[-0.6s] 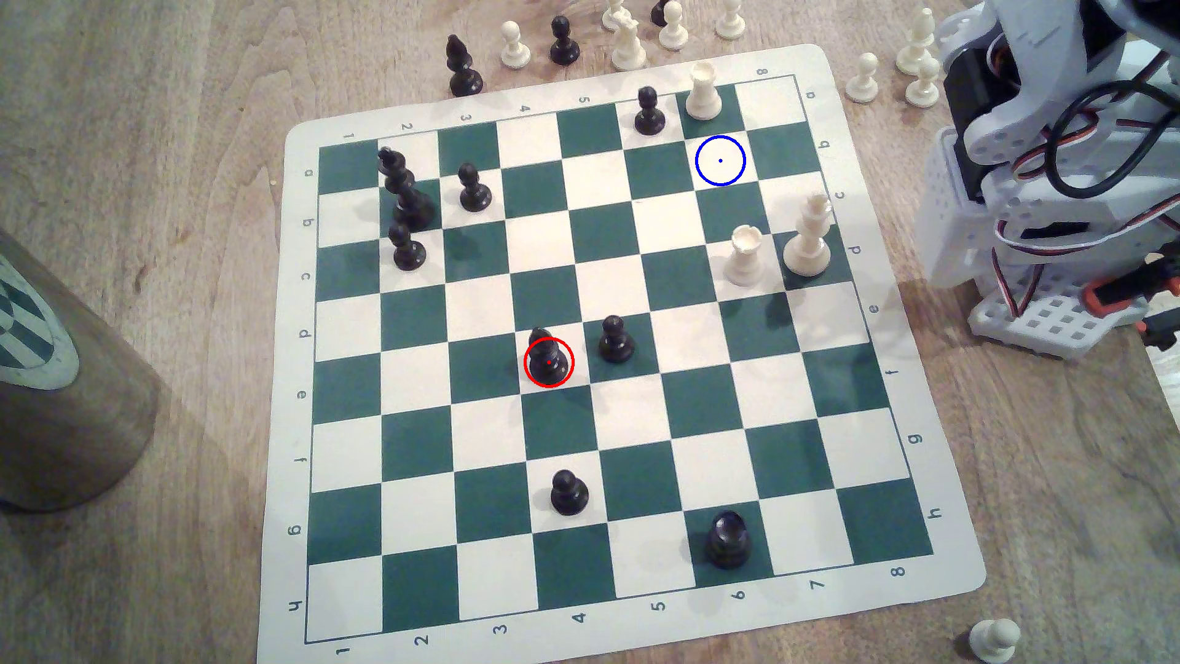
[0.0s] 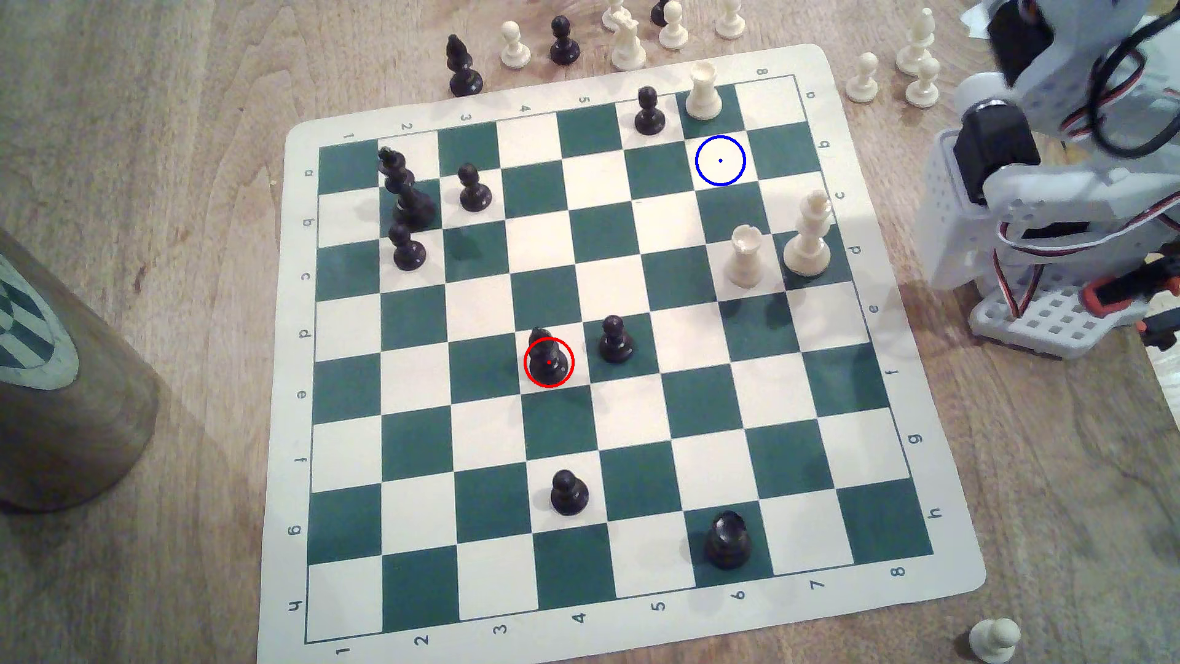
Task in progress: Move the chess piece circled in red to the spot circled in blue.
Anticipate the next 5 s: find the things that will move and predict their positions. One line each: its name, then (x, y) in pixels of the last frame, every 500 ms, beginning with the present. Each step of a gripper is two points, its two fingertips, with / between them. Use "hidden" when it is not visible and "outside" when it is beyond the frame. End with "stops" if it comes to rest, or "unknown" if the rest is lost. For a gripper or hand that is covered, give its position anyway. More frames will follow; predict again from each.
white gripper with orange tips: outside outside outside (646, 216)/(624, 177) (588, 331)/(582, 277) (567, 368)/(560, 318) (553, 384)/(554, 338) (544, 380)/(552, 344) (540, 376)/(551, 350) (540, 373)/(551, 355) (538, 360)/(551, 345)

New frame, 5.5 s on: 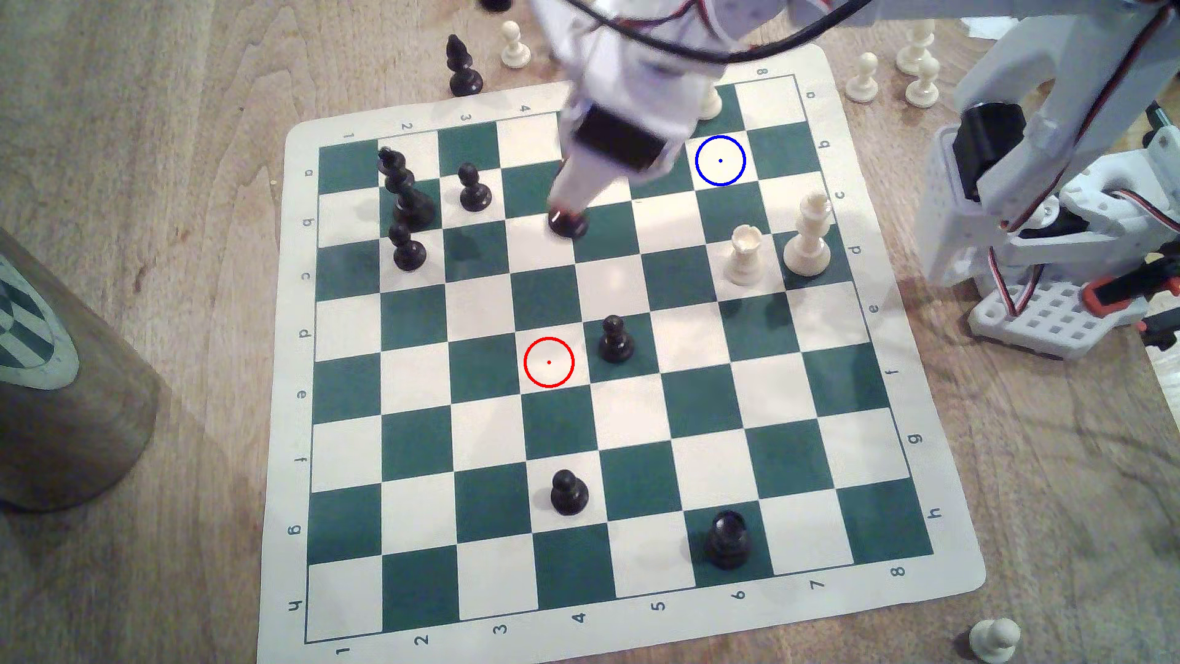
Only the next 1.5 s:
black chess bishop: (566, 210) (640, 114) (697, 111) (714, 137)
white gripper with orange tips: (559, 221)/(573, 210) (631, 120)/(647, 112) (684, 116)/(702, 109) (698, 139)/(716, 132)

